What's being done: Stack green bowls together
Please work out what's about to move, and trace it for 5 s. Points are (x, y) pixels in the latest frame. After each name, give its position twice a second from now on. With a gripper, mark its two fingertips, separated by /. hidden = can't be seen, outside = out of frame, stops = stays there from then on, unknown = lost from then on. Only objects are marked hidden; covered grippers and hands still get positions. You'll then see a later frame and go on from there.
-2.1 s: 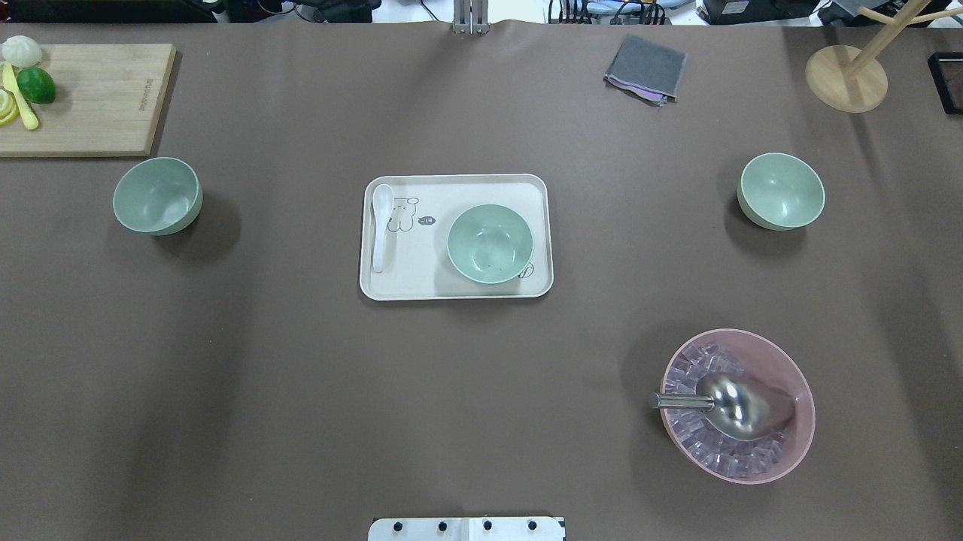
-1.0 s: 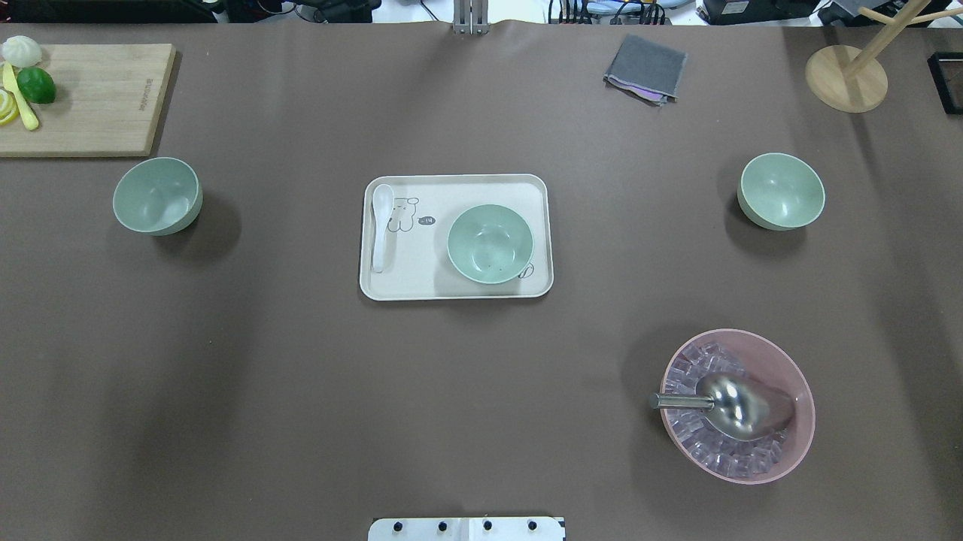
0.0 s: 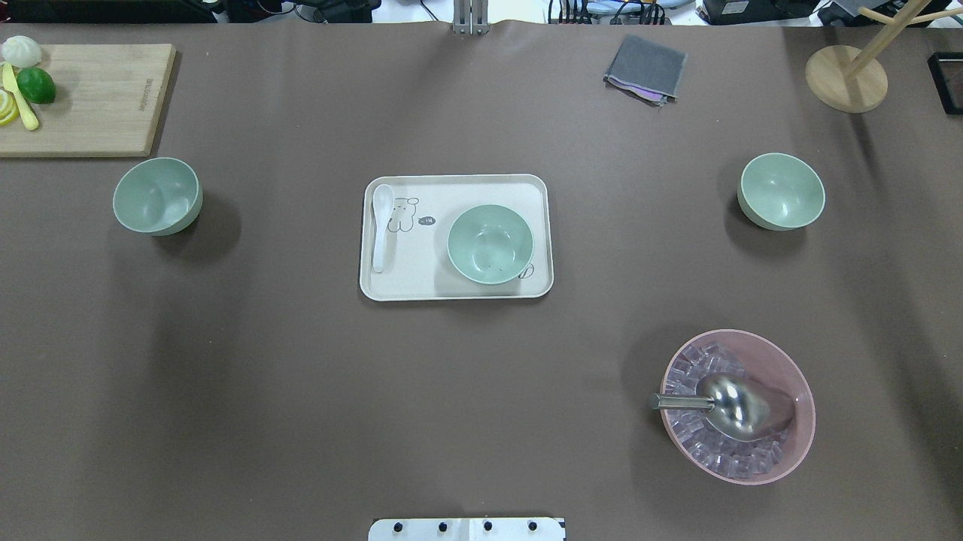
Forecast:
light green bowl: (158, 197) (158, 197) (158, 197) (160, 197) (160, 201) (174, 197) (215, 189) (397, 206) (471, 217) (483, 225) (489, 238)
robot's left gripper: outside (36, 161)/(88, 170) (82, 179)/(127, 182) (113, 193)/(133, 195) (125, 197)/(127, 198) (141, 189)/(143, 189) (215, 177)/(217, 177) (356, 206)/(358, 206) (429, 220)/(431, 219) (440, 228)/(442, 228) (445, 240)/(448, 239)

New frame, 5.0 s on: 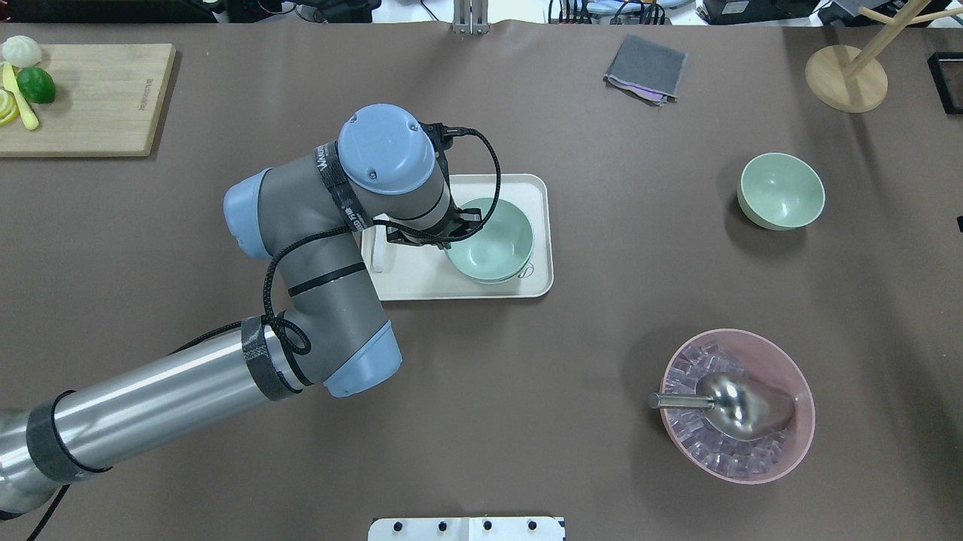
robot's left gripper: (445, 240)/(448, 239) (448, 239)/(450, 239) (447, 236)/(449, 236) (448, 234)/(451, 234) (451, 238)/(453, 238) (450, 238)/(457, 237) (415, 227)/(468, 221) (262, 193)/(322, 200) (13, 134)/(74, 157) outside outside
robot's right gripper: outside outside outside outside outside outside outside (958, 230)/outside (938, 216)/outside (858, 178)/(912, 175) (818, 193)/(863, 190)

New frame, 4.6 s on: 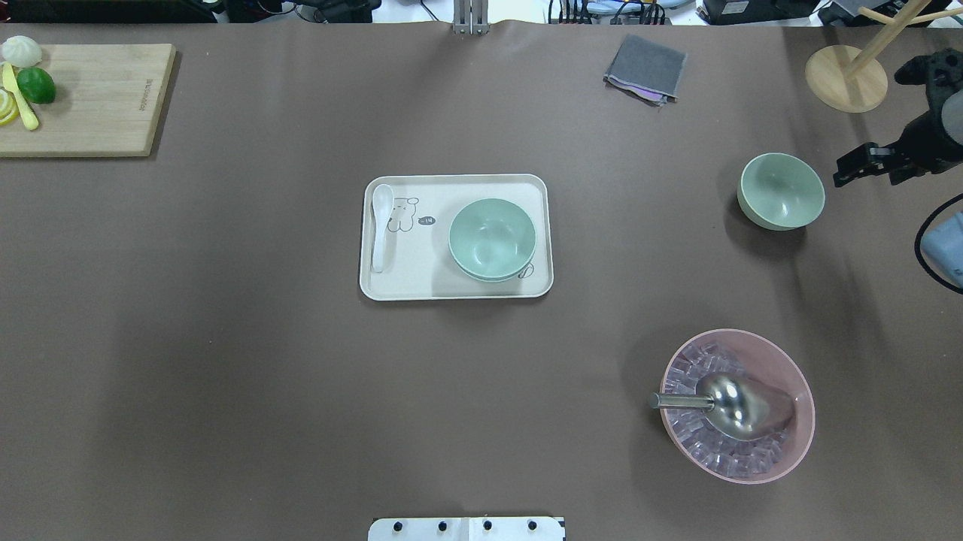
light green bowl: (781, 191) (781, 191) (781, 191) (781, 191) (781, 192) (781, 197) (774, 201) (731, 172) (646, 165) (553, 175) (504, 201)
robot's right gripper: (841, 180)/(893, 177) (817, 197)/(857, 193) (808, 200)/(842, 196) (809, 201)/(840, 198) (813, 202)/(831, 200) (815, 203)/(828, 201) (812, 197)/(816, 196) (773, 171)/(776, 171) (692, 161)/(695, 162) (593, 190)/(596, 191) (543, 220)/(546, 221)

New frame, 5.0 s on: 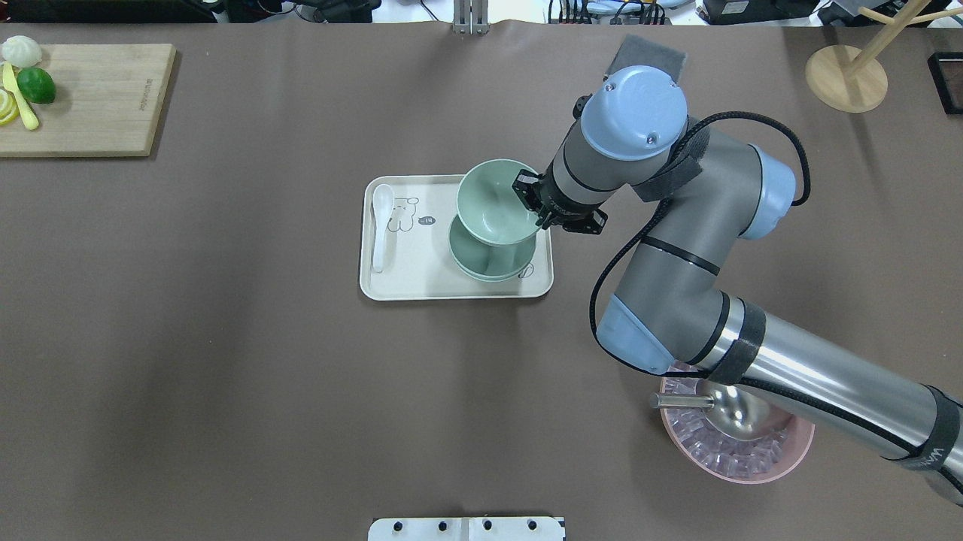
light green bowl: (501, 203) (493, 218) (491, 225) (491, 231) stops
robot's right gripper: (542, 221)/(545, 223) (533, 237)/(536, 238) (531, 242)/(534, 243) (530, 248)/(532, 250) (530, 252)/(533, 253) (531, 252)/(533, 254) (530, 253)/(533, 254) (531, 250)/(534, 251) (529, 247)/(536, 250) (520, 230)/(572, 246) (616, 172)/(676, 180)

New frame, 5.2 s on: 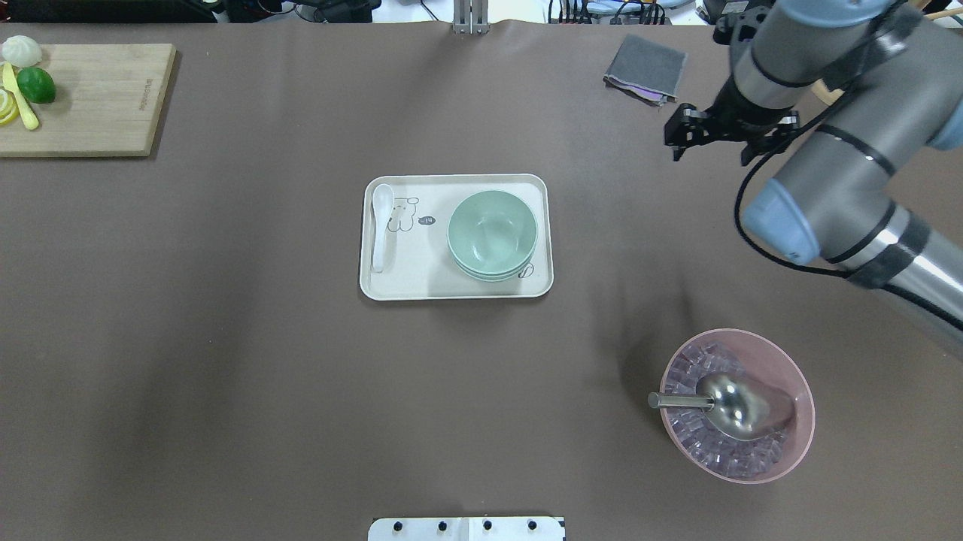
robot's right gripper: (674, 157)/(735, 162) (887, 153)/(958, 144) outside outside outside outside outside outside outside stops

